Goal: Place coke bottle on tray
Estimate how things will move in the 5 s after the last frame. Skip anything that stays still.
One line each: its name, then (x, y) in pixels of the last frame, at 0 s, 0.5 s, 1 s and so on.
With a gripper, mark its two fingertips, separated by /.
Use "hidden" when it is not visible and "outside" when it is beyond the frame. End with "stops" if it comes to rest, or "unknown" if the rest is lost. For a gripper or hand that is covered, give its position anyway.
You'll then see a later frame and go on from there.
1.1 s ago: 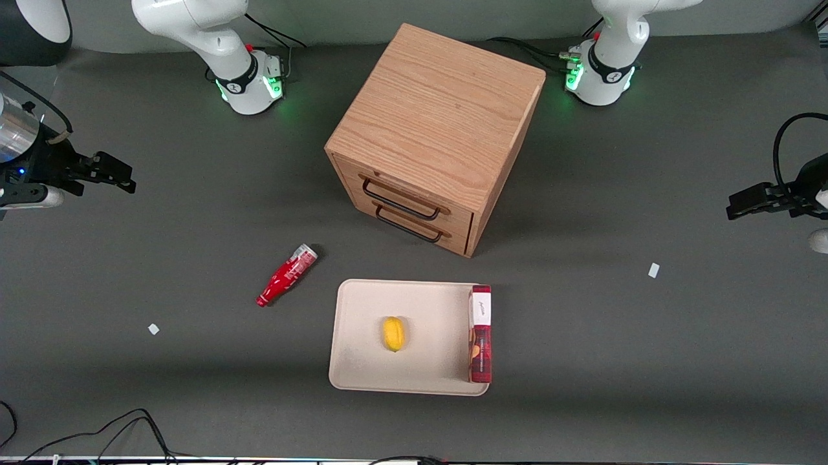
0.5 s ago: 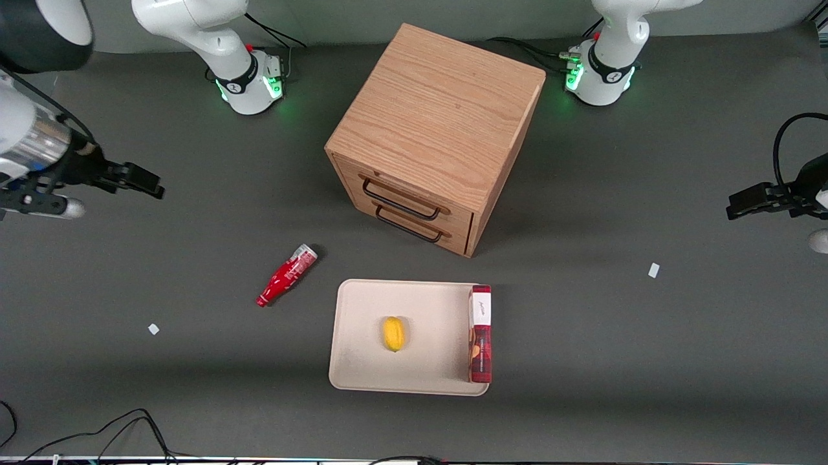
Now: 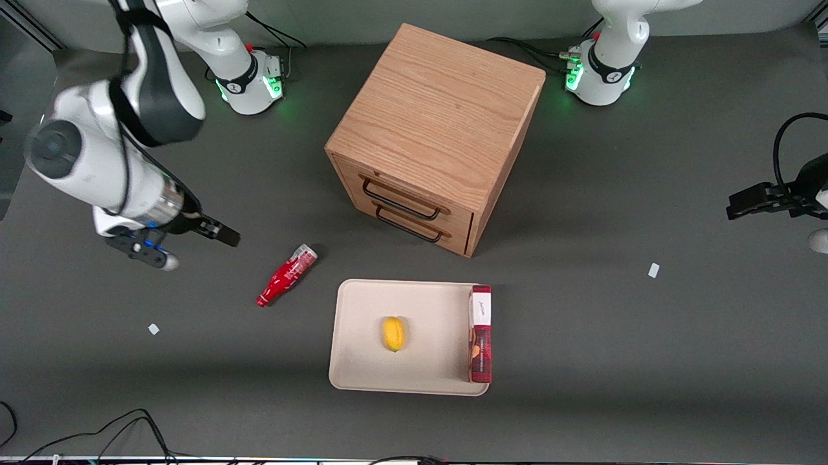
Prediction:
red coke bottle: (287, 274) (287, 274) (287, 274) (287, 274) (287, 274) (285, 278) (279, 289) (281, 310) (334, 338) (347, 347) (351, 347)
gripper: (202, 227)/(236, 242) (250, 247)/(277, 265) (266, 261)/(291, 279) (273, 264)/(297, 282) (281, 269)/(298, 281) (283, 273)/(298, 283) (270, 284)/(289, 291) (273, 309)/(298, 310) (328, 341)/(351, 338) (340, 345)/(361, 344) (342, 348)/(366, 346)

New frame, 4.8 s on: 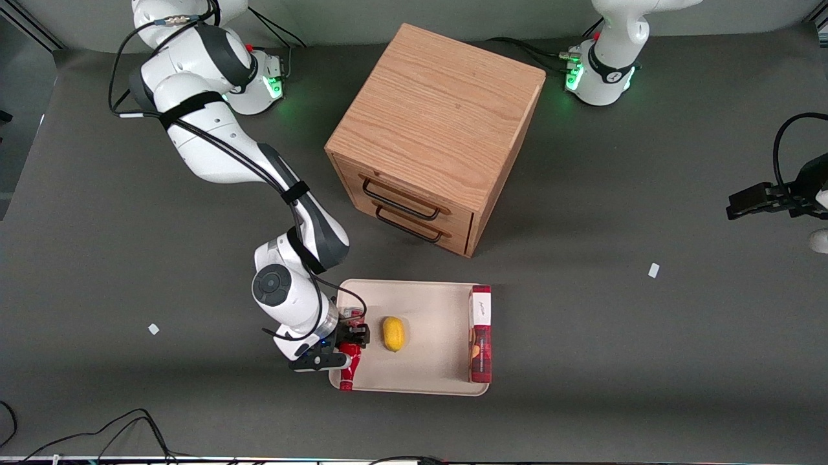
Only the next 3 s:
gripper: (344, 347)/(364, 345) (337, 349)/(371, 346) (328, 352)/(364, 349) (247, 331)/(288, 330) (172, 267)/(215, 269) (128, 197)/(173, 199) (100, 183)/(144, 186)

